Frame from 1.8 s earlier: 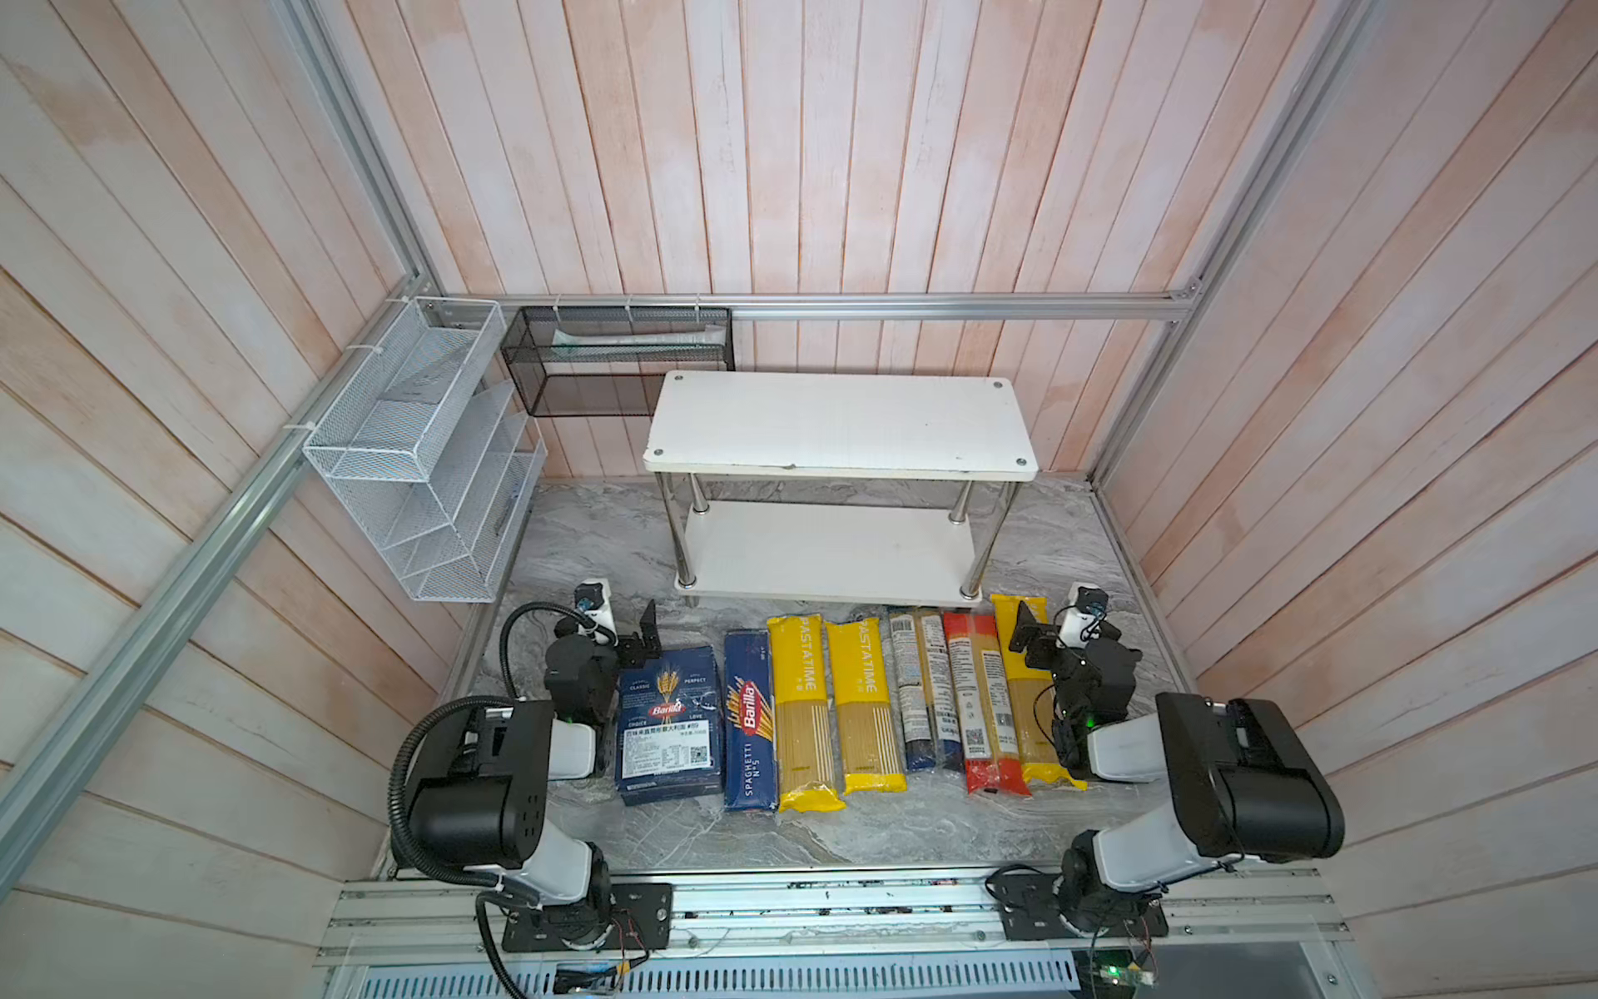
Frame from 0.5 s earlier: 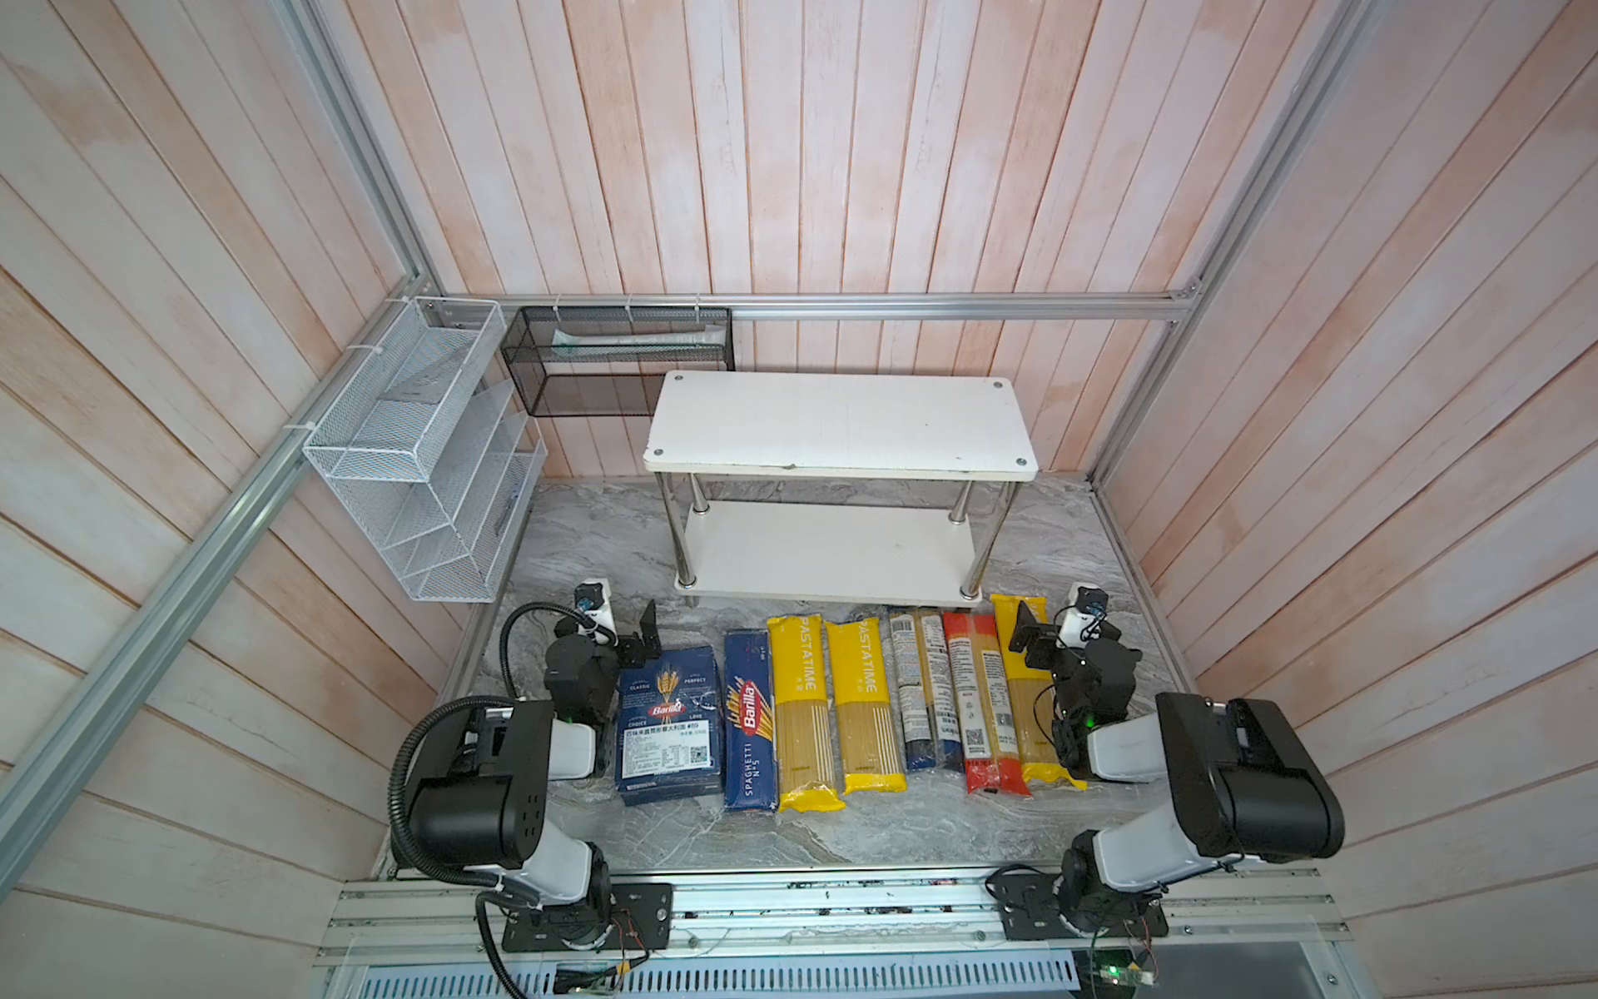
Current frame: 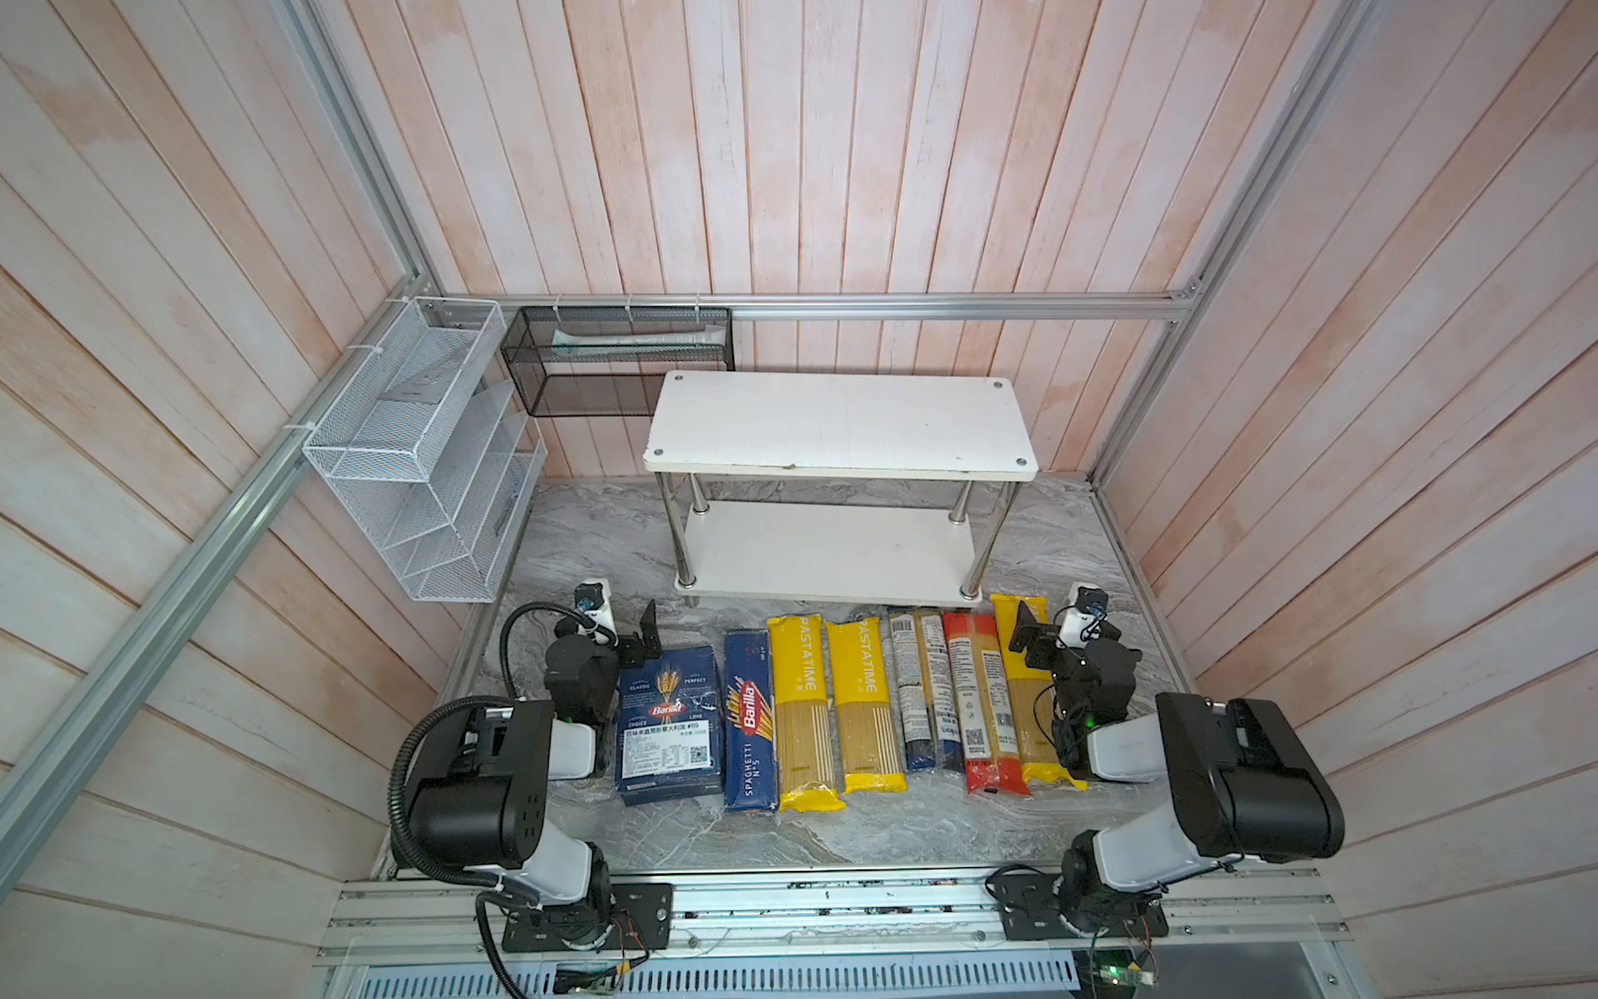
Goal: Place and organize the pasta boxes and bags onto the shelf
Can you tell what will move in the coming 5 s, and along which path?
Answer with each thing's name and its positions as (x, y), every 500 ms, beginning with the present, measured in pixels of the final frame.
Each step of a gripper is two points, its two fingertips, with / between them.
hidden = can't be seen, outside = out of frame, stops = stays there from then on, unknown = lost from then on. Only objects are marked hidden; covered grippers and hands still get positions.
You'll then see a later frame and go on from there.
robot's left gripper: (592, 604)/(652, 603) (591, 578)/(654, 582) (692, 613)/(744, 637) (704, 622)/(757, 646) stops
robot's right gripper: (1022, 605)/(1081, 612) (1013, 570)/(1069, 573) (960, 615)/(1008, 618) (909, 661)/(960, 658) (897, 688)/(950, 687) (900, 687)/(953, 687) (904, 690)/(957, 692) (902, 693)/(949, 694) stops

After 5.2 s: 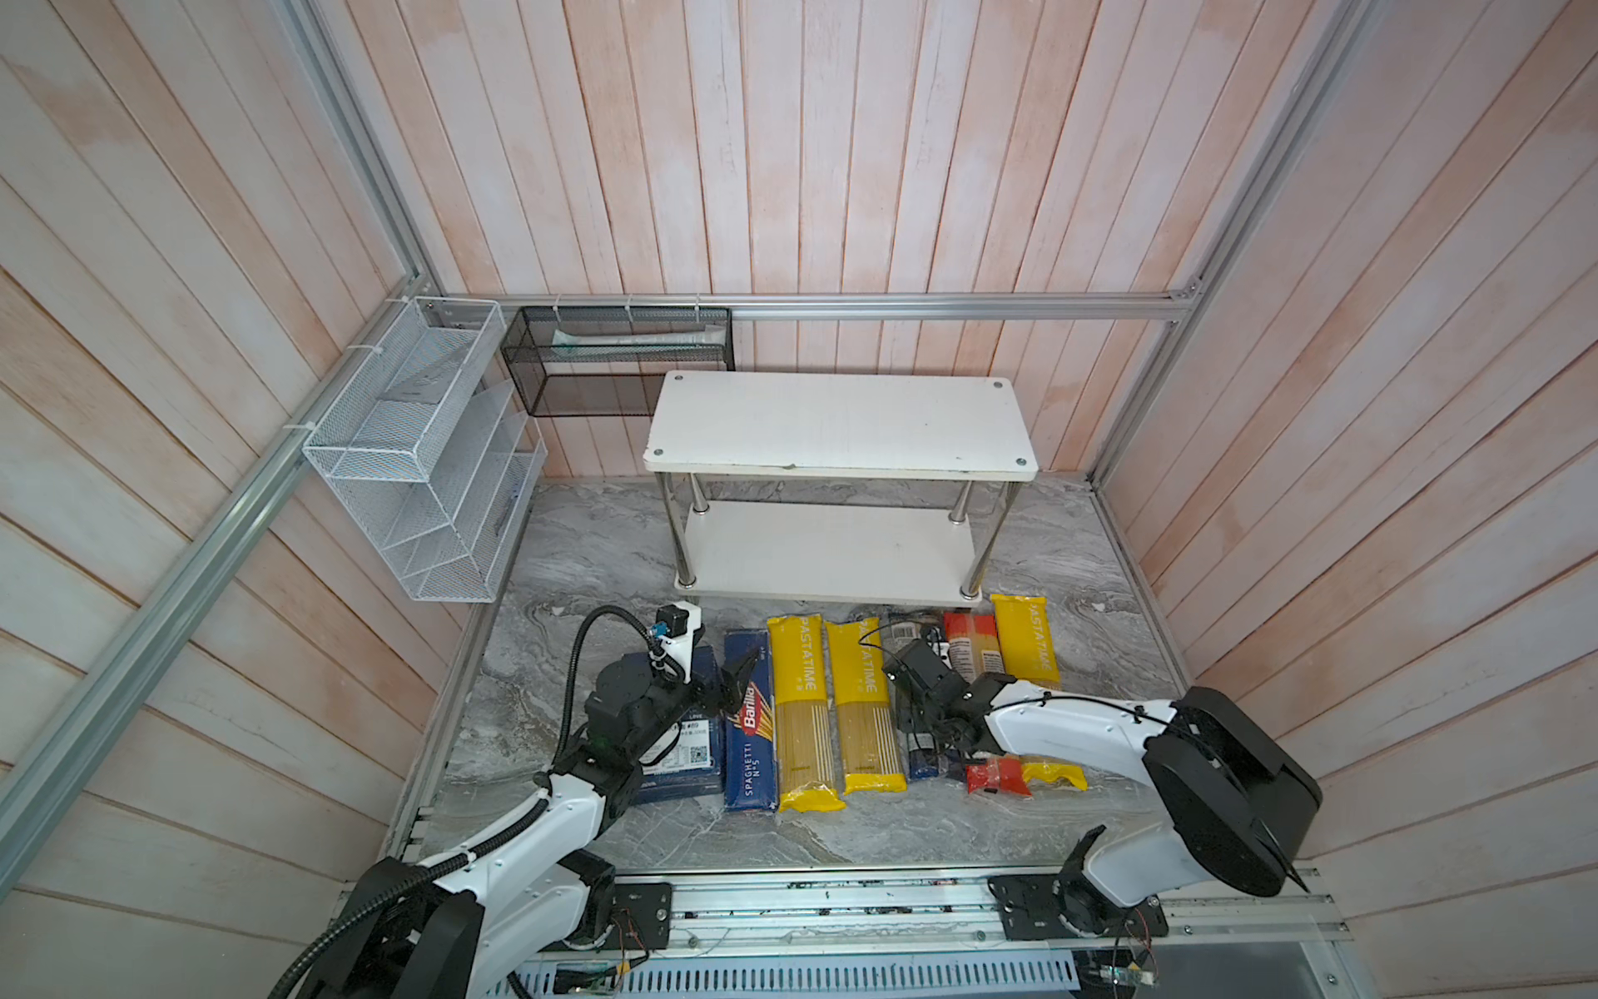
robot's right gripper: (906, 701)/(943, 701) (904, 703)/(952, 704) (901, 706)/(950, 706) (899, 706)/(949, 705) (896, 704)/(943, 703) (900, 703)/(932, 702) (906, 705)/(932, 705) (913, 707)/(932, 708) (924, 701)/(940, 702) (928, 694)/(942, 694) (917, 657)/(931, 656)

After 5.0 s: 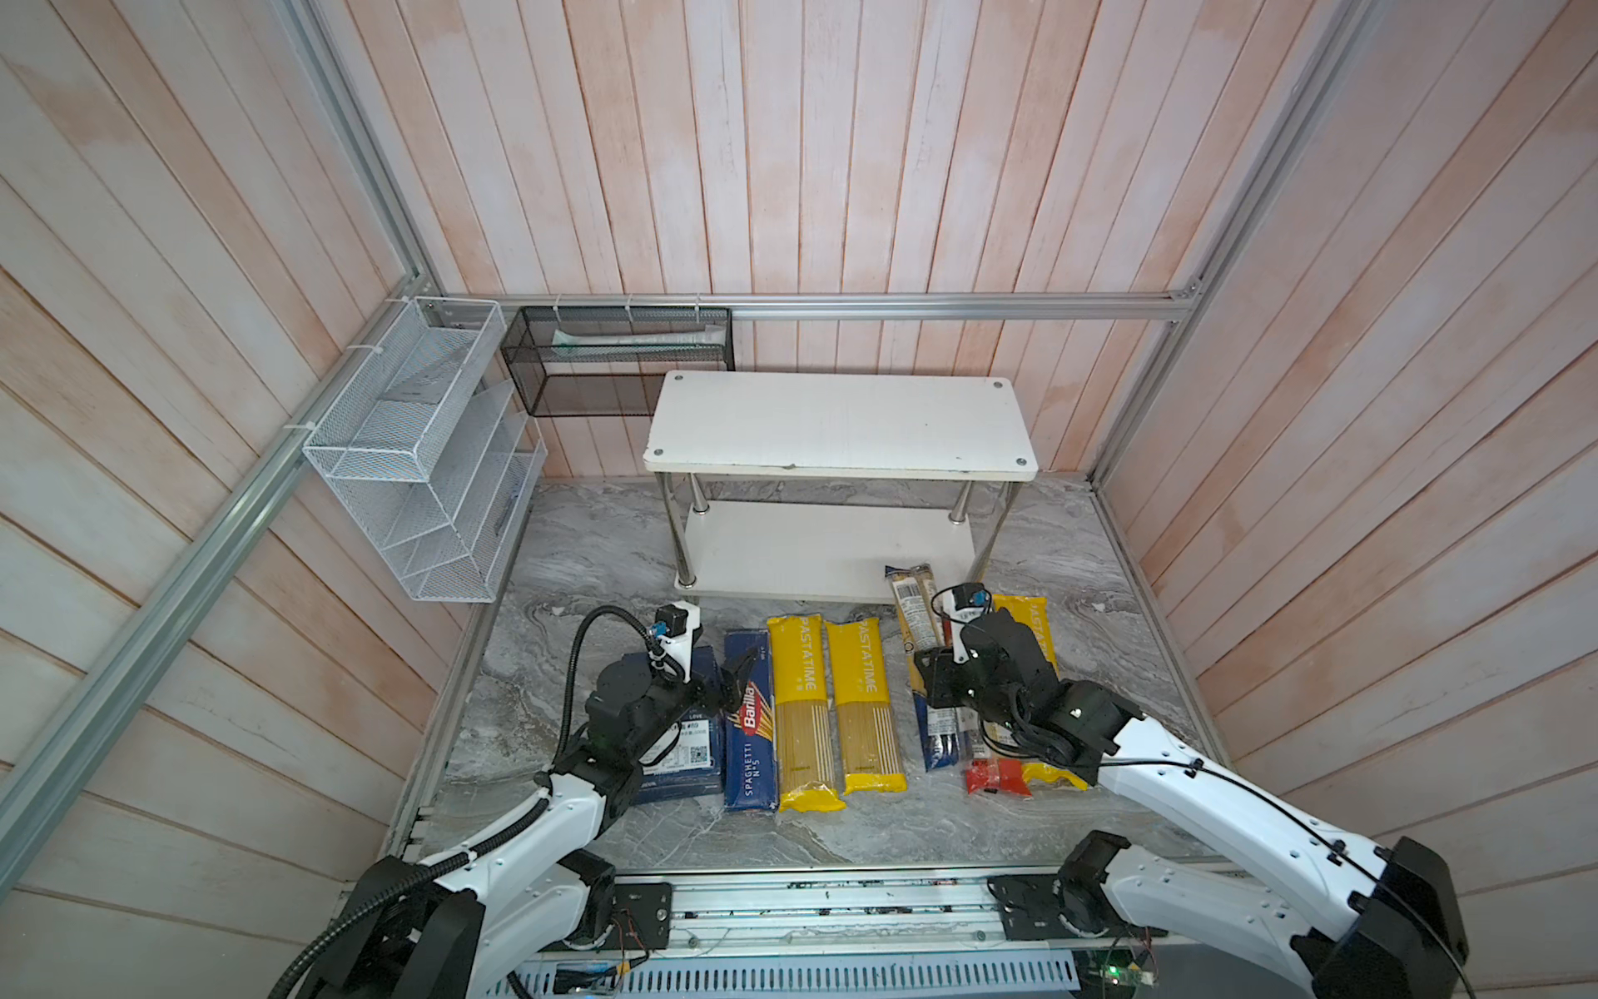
blue and clear spaghetti bag: (929, 667) (924, 634) (926, 617) (937, 600) (948, 564) (965, 505) (977, 439) (984, 399) (991, 395) (994, 405) (996, 413)
robot's right gripper: (917, 656)/(931, 655) (913, 626)/(926, 624) (916, 606)/(929, 603) (927, 589)/(940, 585) (935, 571)/(947, 567) (957, 490)/(971, 488) (965, 428)/(978, 427) (971, 388)/(984, 389) (980, 387)/(992, 388) stops

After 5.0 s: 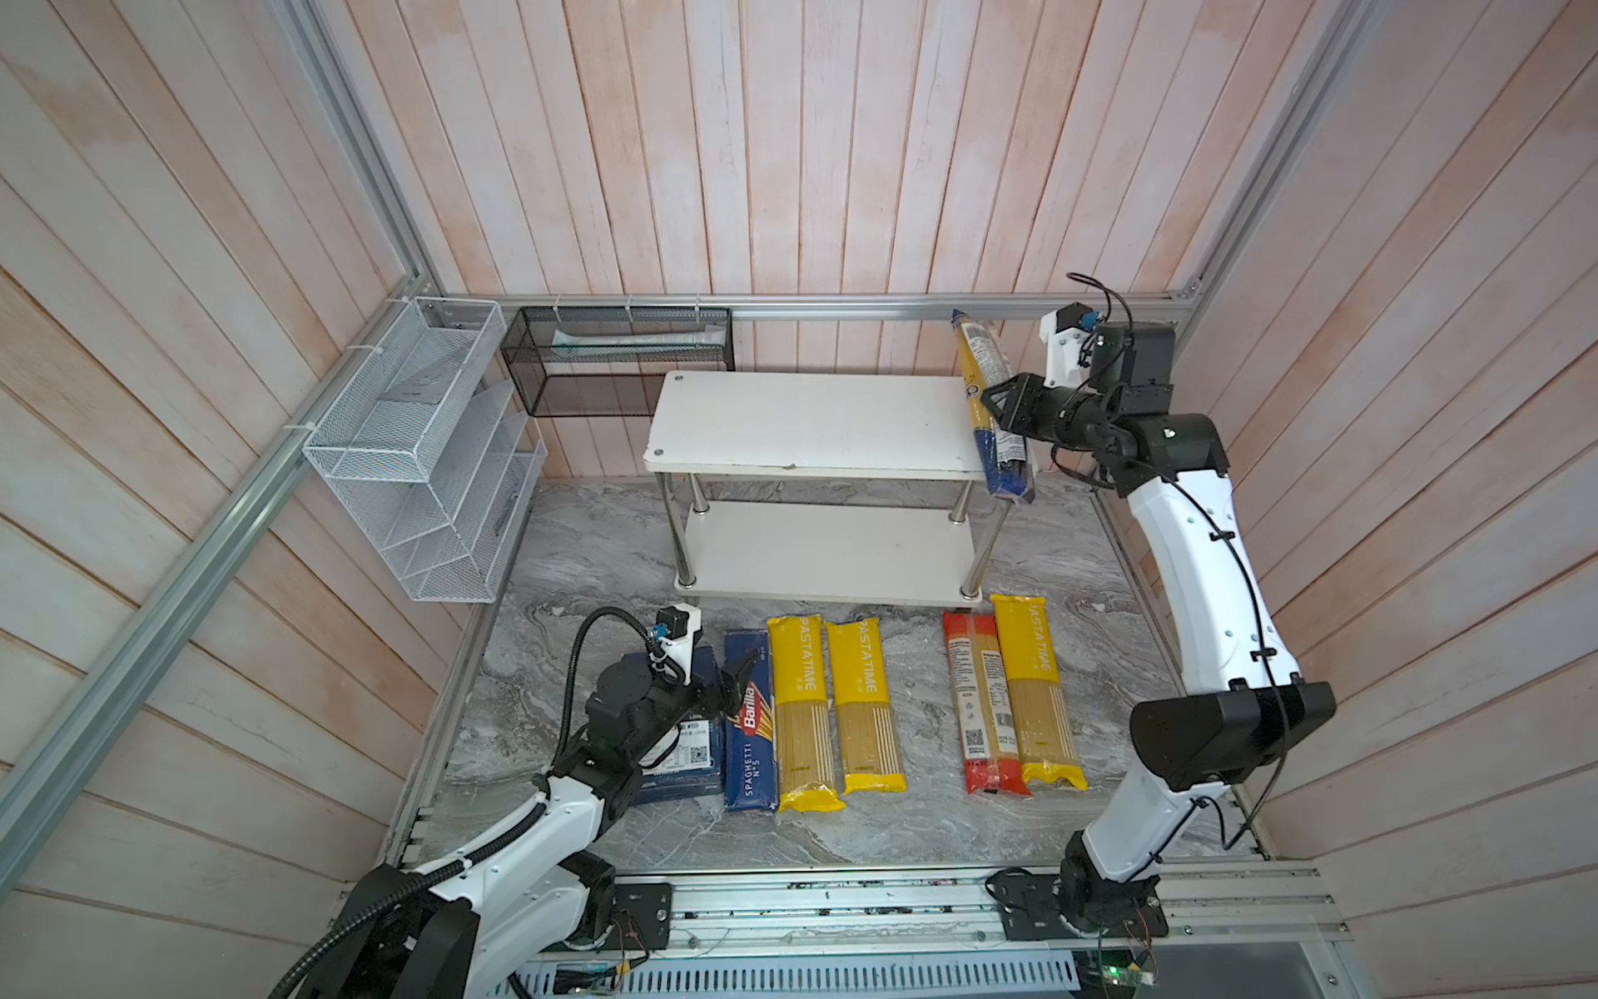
robot's right gripper: (983, 395)/(993, 398) (985, 396)/(997, 399) (983, 373)/(1004, 379) (1001, 384)/(1026, 388) (1034, 456)/(1065, 458) (1021, 471)/(1053, 473) (1015, 483)/(1045, 484) (1011, 488)/(1040, 490) (1002, 491)/(1028, 494) (1005, 466)/(1032, 468) (1048, 452)/(1084, 457)

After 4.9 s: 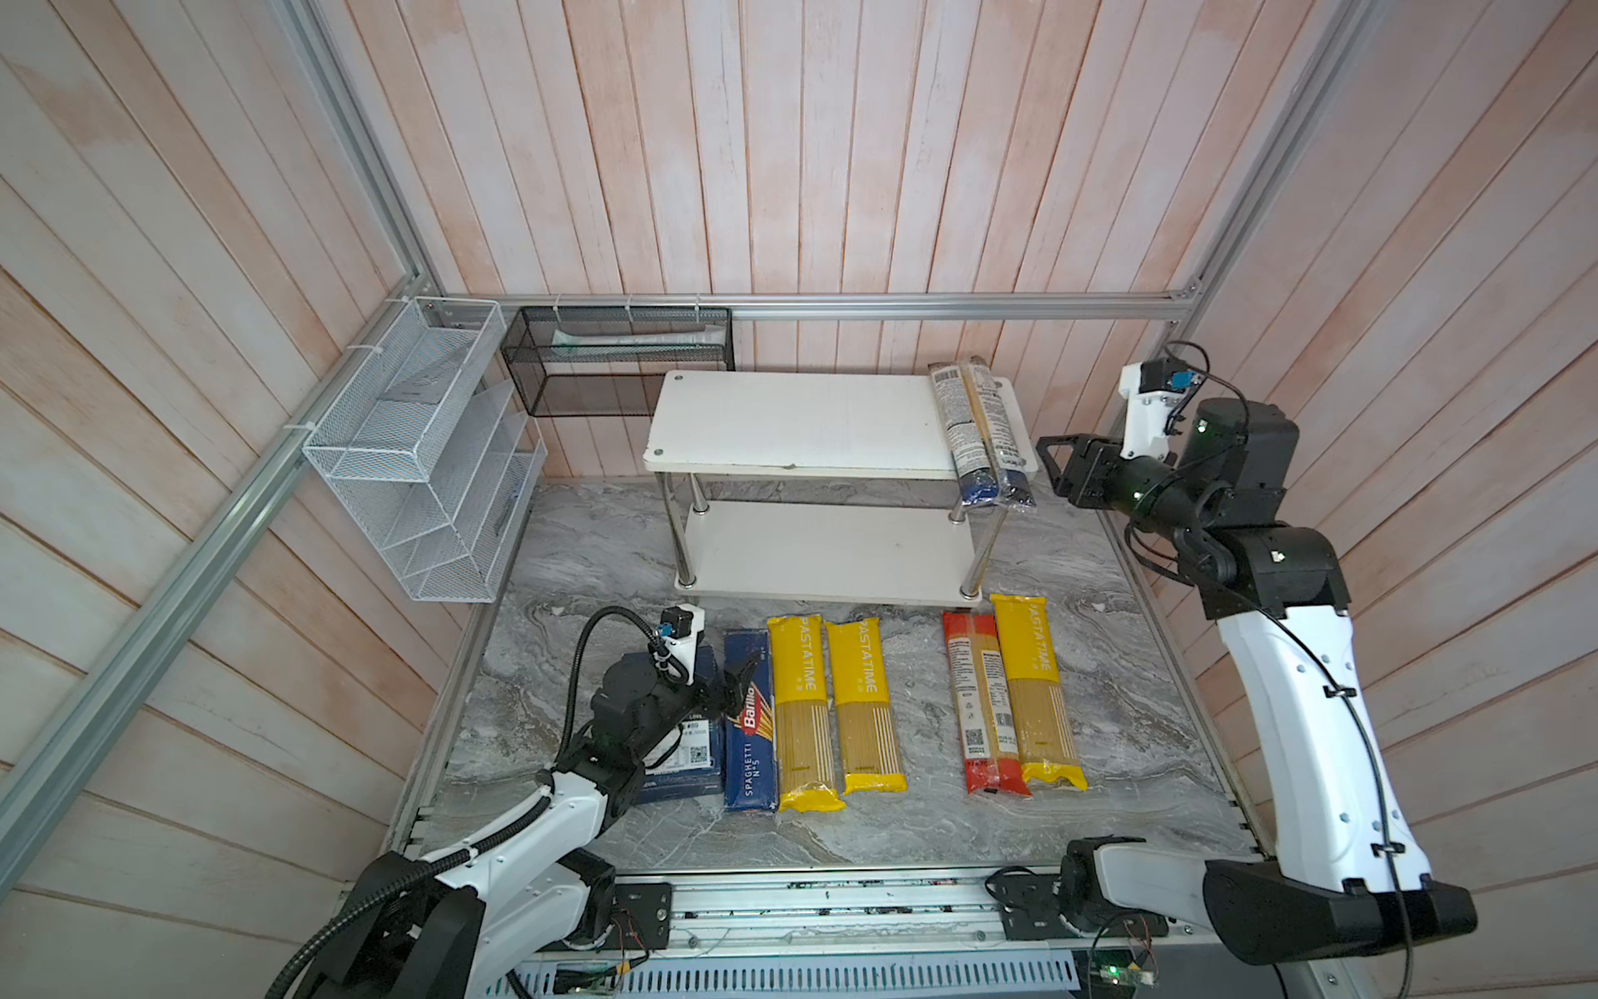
robot's right gripper: (1039, 443)/(1074, 447) (1064, 509)/(1098, 520) (1033, 599)/(1065, 613) (1001, 641)/(1037, 657) (974, 660)/(1021, 674) (964, 665)/(1012, 678) (958, 665)/(1008, 677) (957, 667)/(1007, 679) (942, 661)/(992, 670) (931, 664)/(981, 671) (920, 672)/(970, 679)

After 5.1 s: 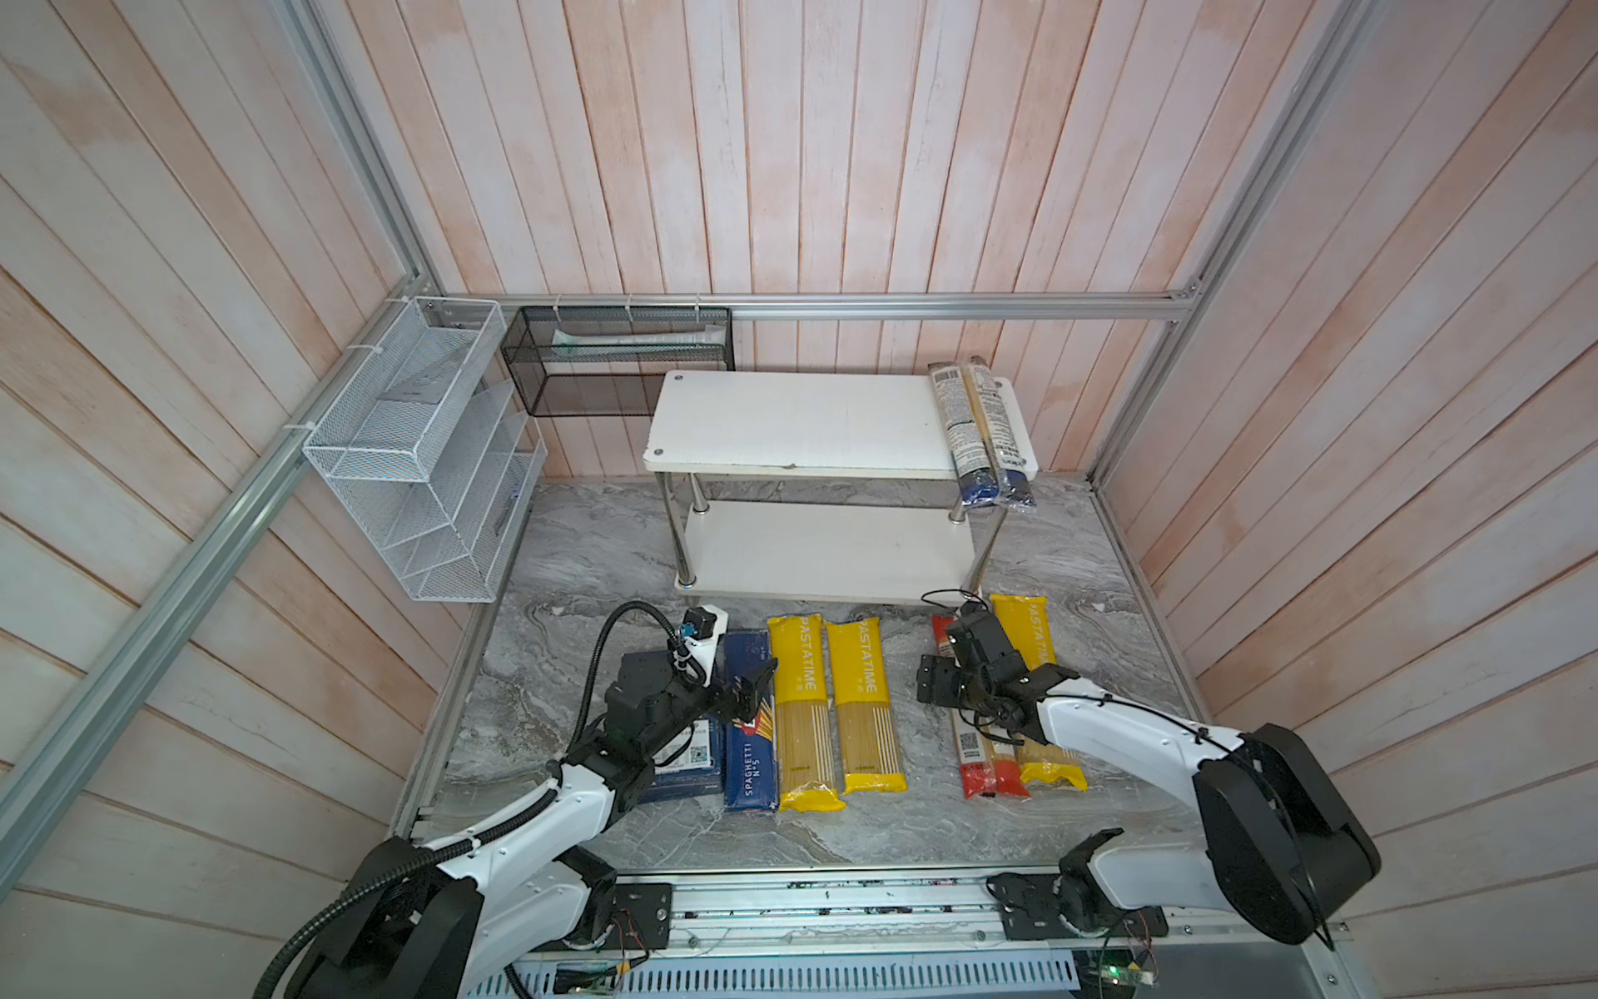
robot's right gripper: (920, 676)/(970, 683) (931, 690)/(983, 699) (941, 686)/(996, 699) (938, 696)/(997, 706) (946, 693)/(1006, 702) (939, 688)/(997, 695) (937, 691)/(987, 697) (922, 708)/(972, 712) stops

